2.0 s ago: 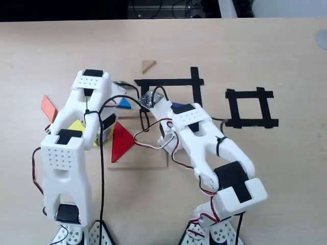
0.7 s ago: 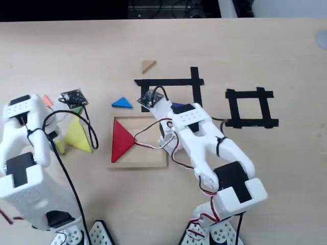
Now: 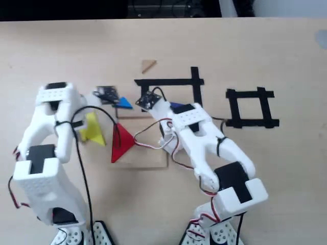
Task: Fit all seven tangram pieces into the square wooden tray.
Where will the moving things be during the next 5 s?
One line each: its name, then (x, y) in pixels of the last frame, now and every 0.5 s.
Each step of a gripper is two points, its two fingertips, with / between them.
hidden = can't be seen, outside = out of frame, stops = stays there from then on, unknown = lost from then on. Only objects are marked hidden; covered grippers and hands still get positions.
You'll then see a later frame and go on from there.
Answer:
large yellow triangle: (92, 131) (106, 133) (103, 130) (101, 127) (99, 125) (99, 125) (107, 132) (113, 133) (119, 133) stops
large red triangle: (121, 141) (125, 138) (125, 136) (125, 135) (125, 134) (125, 134) (125, 134) (127, 133) stops
left gripper: (83, 138)/(95, 122) (98, 139)/(109, 126) (94, 134)/(106, 121) (89, 130)/(104, 116) (85, 126)/(101, 112) (82, 122)/(101, 112) (96, 129)/(119, 120) (107, 131)/(131, 123) (118, 134)/(142, 125) (110, 135)/(131, 127) (98, 135)/(116, 129)
right gripper: (161, 142)/(167, 139) (163, 143)/(168, 139) (162, 143)/(167, 139) (162, 143)/(167, 139) (161, 142)/(166, 139) (161, 142)/(166, 139) (161, 142)/(166, 139) (162, 142)/(167, 139) (162, 142)/(167, 139) (160, 139)/(166, 135) (157, 133)/(162, 130)

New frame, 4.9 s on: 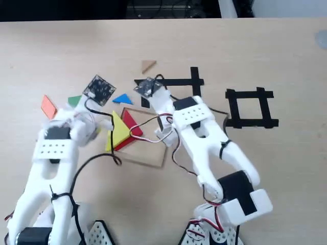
large yellow triangle: (117, 132) (117, 132) (117, 133) (117, 134) (117, 134) (119, 135) (122, 136) (119, 135) stops
left gripper: (96, 134)/(112, 128) (105, 136)/(125, 133) (98, 138)/(114, 136) (97, 140)/(113, 137) (103, 142)/(117, 136) (110, 146)/(123, 139) (120, 153)/(132, 147) (108, 151)/(119, 140) (106, 149)/(111, 133) (106, 147)/(111, 129) (113, 148)/(117, 130)
right gripper: (158, 134)/(163, 131) (154, 130)/(159, 127) (152, 128)/(157, 124) (150, 127)/(156, 124) (147, 127)/(152, 123) stops

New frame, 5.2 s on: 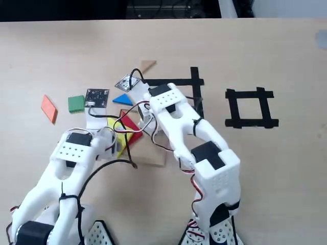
large yellow triangle: (119, 135) (119, 135) (119, 135) (119, 135) (119, 135) (120, 136) (120, 136) (122, 138) (125, 141) (127, 144) (127, 144)
large red triangle: (129, 132) (129, 132) (129, 132) (129, 132) (129, 132) (129, 132) (129, 132) (132, 133) (139, 135) (145, 137) (145, 136)
left gripper: (117, 148)/(120, 132) (102, 144)/(105, 124) (63, 144)/(64, 124) (56, 150)/(54, 130) (48, 155)/(44, 135) stops
right gripper: (145, 128)/(150, 124) (145, 128)/(150, 124) (135, 126)/(140, 122) (122, 125)/(127, 122) (108, 125)/(114, 121) (103, 126)/(108, 123) (98, 129)/(104, 125) (100, 131)/(105, 127) (111, 133)/(116, 129) (122, 135)/(127, 131) (134, 139)/(139, 135)

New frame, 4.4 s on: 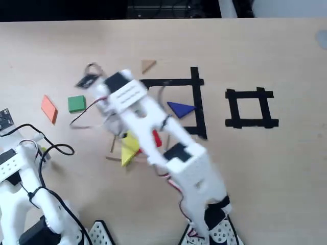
large yellow triangle: (127, 144) (127, 144) (127, 144) (123, 138) (119, 134) (119, 134) (119, 133) (120, 133) (120, 132) (122, 131) (123, 129)
large red triangle: (146, 137) (145, 136) (144, 136) (138, 133) (133, 131) stops
left gripper: (47, 156)/(42, 136) (47, 156)/(42, 136) (47, 156)/(42, 136) (47, 156)/(42, 136) (47, 156)/(42, 136) (33, 167)/(26, 148) (20, 178)/(10, 159) (19, 178)/(10, 160) (19, 179)/(9, 161) (20, 179)/(10, 161) (21, 179)/(12, 160)
right gripper: (120, 134)/(125, 131) (131, 138)/(136, 134) (143, 142)/(148, 138) (143, 139)/(148, 135) (138, 131)/(143, 127) (118, 132)/(123, 129) (102, 138)/(107, 135) (107, 143)/(112, 140) (112, 148)/(118, 144) (112, 143)/(117, 139) (109, 135)/(115, 131)

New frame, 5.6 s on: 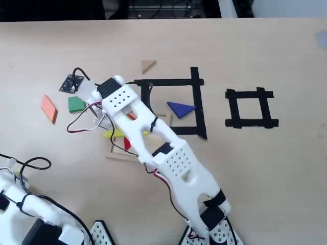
large yellow triangle: (125, 128) (132, 130) (143, 136) (151, 142) (152, 142) (151, 141) (151, 141) (149, 141) stops
large red triangle: (132, 130) (132, 130) (132, 130) (134, 131) (133, 131) (132, 131) (132, 131) (129, 130) (125, 129) stops
right gripper: (107, 125)/(112, 121) (117, 125)/(122, 121) (130, 130)/(135, 126) (139, 133)/(145, 130) (139, 128)/(144, 125) (132, 130)/(137, 127) (126, 135)/(131, 132) (121, 137)/(126, 134) (116, 139)/(121, 135) (118, 138)/(123, 135) (126, 136)/(131, 133)

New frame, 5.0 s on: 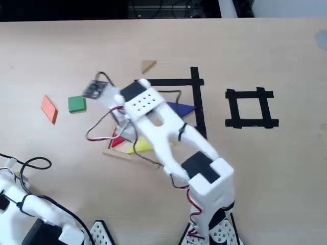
large yellow triangle: (147, 142) (147, 142) (147, 142) (147, 142) (147, 142) (147, 142) (133, 136) (133, 136) (131, 136) stops
large red triangle: (125, 129) (125, 129) (125, 129) (125, 129) (125, 129) (125, 129) (124, 115) stops
square wooden tray: (138, 135) (138, 135) (138, 135) (138, 135) (138, 135) (138, 135) (132, 127) stops
small light blue triangle: hidden hidden (123, 99) (123, 99) (123, 99) (123, 99) (135, 87) stops
left gripper: (23, 179)/(14, 160) (23, 179)/(14, 160) (23, 179)/(14, 160) (23, 179)/(14, 160) (23, 179)/(14, 160) (23, 179)/(14, 160) (23, 179)/(14, 160) (23, 179)/(14, 160) (24, 179)/(15, 160) (25, 178)/(17, 159) (40, 156)/(36, 130)
right gripper: (126, 136)/(131, 133) (137, 141)/(142, 138) (128, 145)/(133, 142) (147, 133)/(152, 130) (166, 131)/(171, 128) (165, 138)/(170, 134) (151, 142)/(156, 139) (146, 144)/(151, 141) (141, 144)/(146, 140) (135, 144)/(140, 140) (143, 143)/(148, 140)

